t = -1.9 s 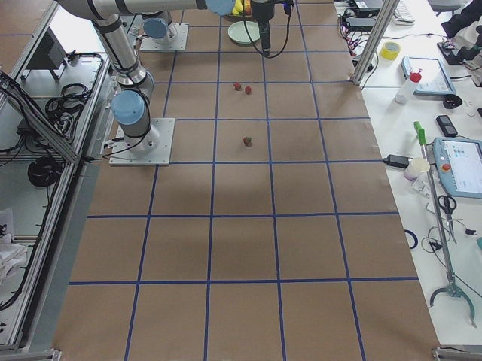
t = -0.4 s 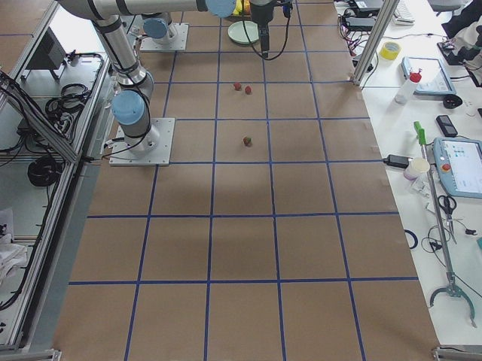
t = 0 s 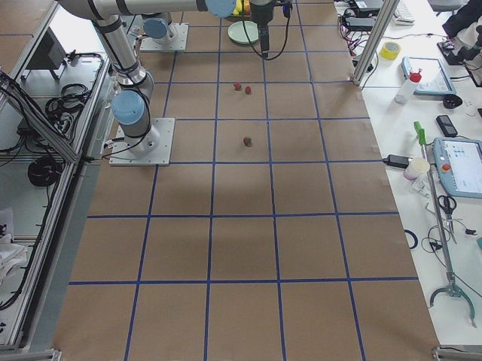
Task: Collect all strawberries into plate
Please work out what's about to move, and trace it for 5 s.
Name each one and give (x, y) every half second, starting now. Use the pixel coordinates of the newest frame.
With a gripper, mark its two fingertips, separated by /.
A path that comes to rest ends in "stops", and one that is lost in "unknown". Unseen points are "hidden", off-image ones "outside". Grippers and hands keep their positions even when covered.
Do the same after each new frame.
red strawberry: (237, 86) (237, 86) (237, 86) (237, 86) (237, 86) (237, 86) (237, 86) (239, 77) (241, 67) stops
robot's right gripper: (263, 41)/(265, 56) (262, 43)/(264, 57) (260, 50)/(260, 65) (261, 54)/(257, 67) (249, 71)/(241, 82) (243, 79)/(235, 90) (240, 81)/(233, 91) (239, 84)/(236, 89) (245, 67)/(243, 71) (242, 60)/(242, 65) (243, 59)/(242, 67)

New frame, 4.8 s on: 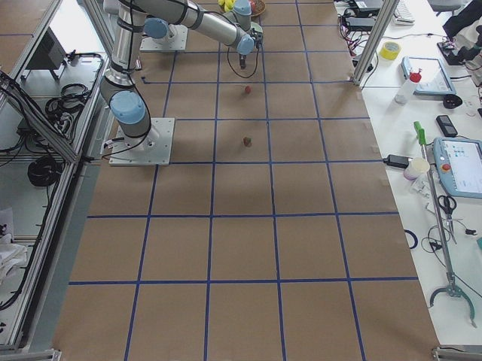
red strawberry: (248, 90) hidden hidden hidden hidden hidden hidden hidden (239, 71) stops
robot's right gripper: (242, 62)/(242, 67) (247, 59)/(246, 72) (247, 81)/(247, 94) (248, 83)/(248, 96) (247, 82)/(247, 95) (247, 85)/(246, 96) (247, 87)/(247, 92) (243, 70)/(242, 75) (237, 69)/(236, 73) (243, 59)/(241, 71) (257, 69)/(254, 82)

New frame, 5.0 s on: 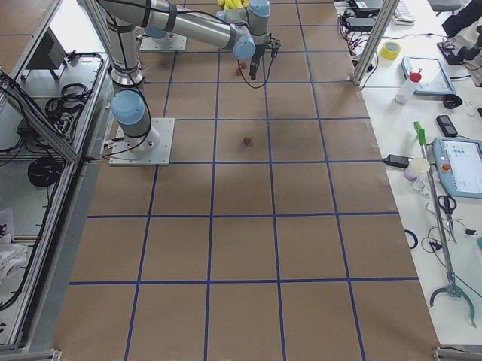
dark red strawberry with green top: (247, 141) (247, 141) (247, 141) (247, 141) (247, 141) (249, 135) (250, 128) (252, 105) (253, 70) stops
robot's right gripper: (257, 66)/(253, 80) (263, 103)/(259, 116) (253, 127)/(249, 141) (252, 129)/(248, 144) (251, 132)/(248, 145) (250, 135)/(248, 145) (250, 137)/(249, 142) (257, 98)/(256, 103) (252, 67)/(252, 71) (250, 67)/(250, 72) (250, 68)/(249, 74)

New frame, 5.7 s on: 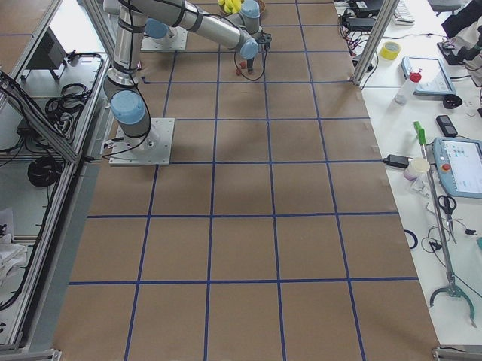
robot's left gripper: outside outside/(253, 2) (251, 12)/(252, 20) (249, 35)/(250, 43) (248, 47)/(249, 54) (246, 55)/(247, 61) (242, 58)/(243, 65) (241, 63)/(242, 66) (248, 54)/(249, 57) (257, 30)/(258, 33) (254, 25)/(254, 28)
robot's right gripper: (251, 57)/(249, 70) (259, 56)/(259, 70) (265, 47)/(267, 63) (263, 40)/(267, 54) (262, 45)/(266, 60) stops

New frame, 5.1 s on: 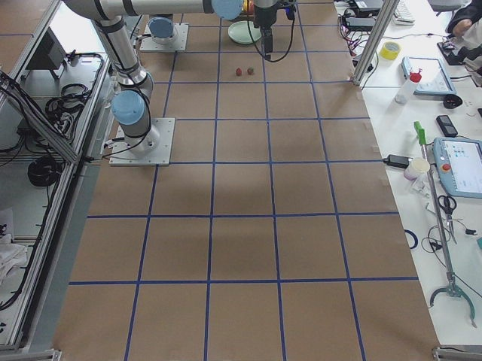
robot's left gripper: (253, 25)/(254, 28) (250, 25)/(251, 28) (248, 24)/(249, 30) (253, 16)/(256, 26) (256, 27)/(260, 36) (255, 48)/(259, 57) (251, 63)/(253, 71) (249, 69)/(250, 75) (253, 67)/(253, 70) (260, 35)/(260, 39) (250, 21)/(251, 24)

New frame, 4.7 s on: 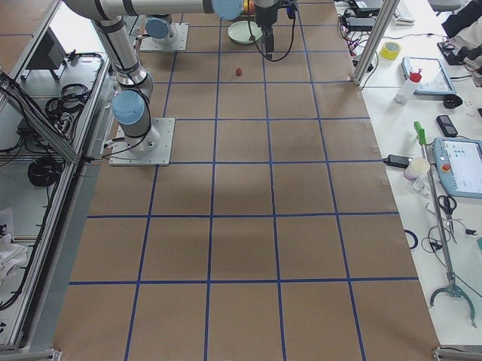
robot's left gripper: (257, 25)/(258, 28) (247, 22)/(248, 25) (245, 23)/(246, 27) (253, 17)/(255, 25) (252, 36)/(256, 45) (245, 56)/(250, 64) (239, 64)/(243, 72) (237, 68)/(240, 75) (239, 71)/(240, 74) (250, 52)/(252, 55) (253, 28)/(254, 31)

